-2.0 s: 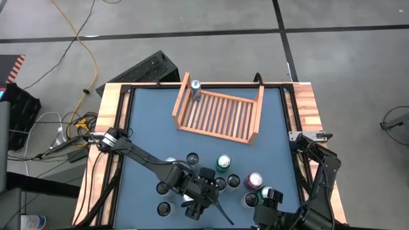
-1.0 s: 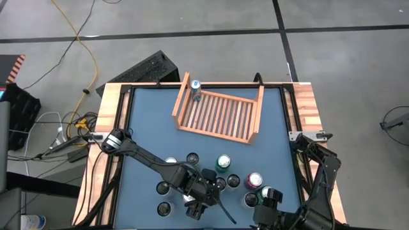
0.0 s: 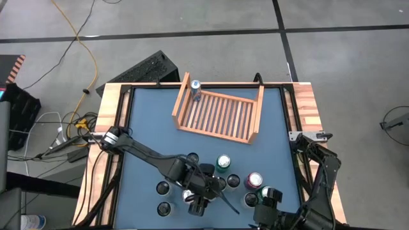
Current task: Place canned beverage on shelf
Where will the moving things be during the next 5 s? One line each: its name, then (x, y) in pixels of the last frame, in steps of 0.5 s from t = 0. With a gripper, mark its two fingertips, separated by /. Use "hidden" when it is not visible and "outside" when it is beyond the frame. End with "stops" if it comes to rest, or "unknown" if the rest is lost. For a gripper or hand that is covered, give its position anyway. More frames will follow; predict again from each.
slim blue and silver can: hidden (207, 175) (202, 141) (199, 105) (198, 100) (196, 102) stops
robot's left gripper: (214, 190)/(211, 201) (212, 176)/(209, 188) (206, 130)/(204, 142) (200, 89)/(198, 99) (198, 83)/(197, 92) (198, 96)/(196, 105) (198, 98)/(195, 106) (198, 98)/(195, 106) (198, 99)/(195, 107) (196, 97)/(192, 107) (196, 96)/(193, 106)
robot's right gripper: (250, 223)/(254, 205) (248, 221)/(252, 203) (247, 218)/(252, 201) (231, 198)/(239, 184) (227, 190)/(236, 176) stops

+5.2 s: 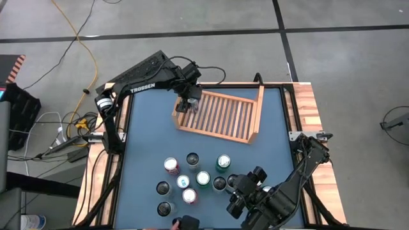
robot's left gripper: (195, 95)/(192, 106) (194, 91)/(191, 102) (188, 82)/(187, 95) (165, 115)/(161, 130) (180, 157)/(175, 173) (191, 176)/(185, 190) (191, 175)/(183, 188) (190, 177)/(181, 188) (189, 178)/(183, 187) (186, 174)/(180, 184) (173, 161)/(167, 171)
robot's right gripper: (227, 188)/(237, 175) (227, 188)/(237, 175) (227, 166)/(234, 150) (226, 138)/(232, 122) (229, 137)/(234, 121) (233, 146)/(235, 130) stops

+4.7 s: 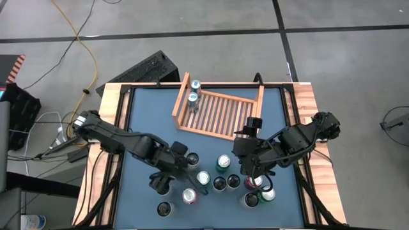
slim blue and silver can: hidden hidden (160, 148) (169, 146) (174, 147) (177, 149) stops
robot's left gripper: (181, 169)/(175, 179) (169, 151)/(163, 162) (160, 140)/(154, 150) (170, 140)/(163, 148) (179, 143)/(170, 150) (181, 142)/(172, 149) (181, 139)/(173, 148) (175, 129)/(178, 140) (171, 134)/(180, 141) (172, 138)/(181, 146) (172, 141)/(181, 148)
robot's right gripper: (233, 149)/(236, 133) (232, 145)/(235, 128) (229, 137)/(233, 121) stops

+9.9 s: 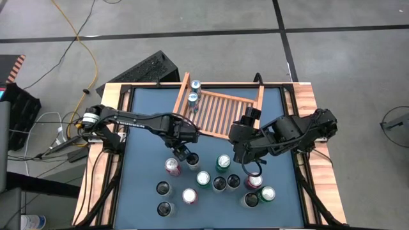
slim blue and silver can: (177, 150) (177, 150) (184, 137) (185, 122) (186, 115) stops
robot's left gripper: (174, 143)/(180, 150) (175, 143)/(178, 152) (182, 128)/(180, 137) (183, 108)/(180, 117) (187, 106)/(182, 114) (188, 105)/(183, 113) (188, 104)/(184, 112) (187, 105)/(183, 113) (188, 104)/(183, 112) (188, 104)/(183, 114) (191, 98)/(187, 109)
robot's right gripper: (230, 138)/(234, 123) (230, 138)/(234, 122) (228, 136)/(232, 121) (227, 131)/(232, 116) (226, 127)/(232, 113) stops

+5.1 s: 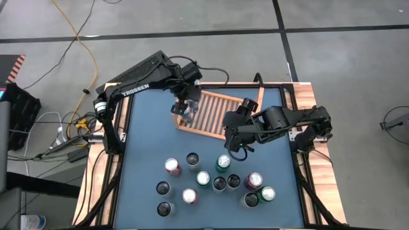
robot's left gripper: (192, 95)/(188, 106) (176, 90)/(175, 105) (152, 87)/(150, 104) (158, 85)/(158, 103) (161, 85)/(161, 102) (161, 86)/(161, 103) (161, 86)/(160, 103) (161, 86)/(160, 103) (160, 86)/(160, 103) (159, 84)/(161, 101) (159, 82)/(161, 98)
robot's right gripper: (225, 127)/(232, 113) (197, 118)/(202, 105) (194, 101)/(201, 91) (193, 105)/(198, 95) (191, 105)/(196, 95) (191, 106)/(196, 96) (190, 108)/(195, 99) (192, 107)/(197, 100) (194, 99)/(197, 91) (189, 102)/(190, 91) (188, 101)/(190, 90)

